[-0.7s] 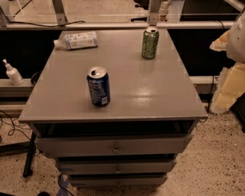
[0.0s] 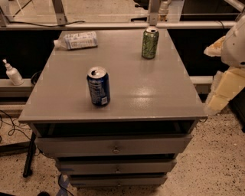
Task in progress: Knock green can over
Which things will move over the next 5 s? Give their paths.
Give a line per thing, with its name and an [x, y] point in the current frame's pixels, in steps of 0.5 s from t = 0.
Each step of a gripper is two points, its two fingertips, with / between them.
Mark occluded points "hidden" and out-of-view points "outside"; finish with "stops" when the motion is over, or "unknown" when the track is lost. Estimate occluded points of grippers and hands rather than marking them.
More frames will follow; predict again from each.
green can: [150, 43] [150, 43] [150, 43] [150, 43] [147, 41] [145, 40] [143, 39] [136, 42] [125, 45] [109, 51] [103, 54]
white gripper with yellow fingers: [208, 111]/[204, 52] [188, 100]/[193, 53] [168, 90]/[181, 54] [149, 76]/[166, 45] [138, 66]/[155, 36] [137, 61]/[152, 30] [134, 57]/[149, 27] [127, 58]/[142, 31] [117, 54]/[130, 33] [106, 48]/[116, 33] [101, 47]/[109, 30]

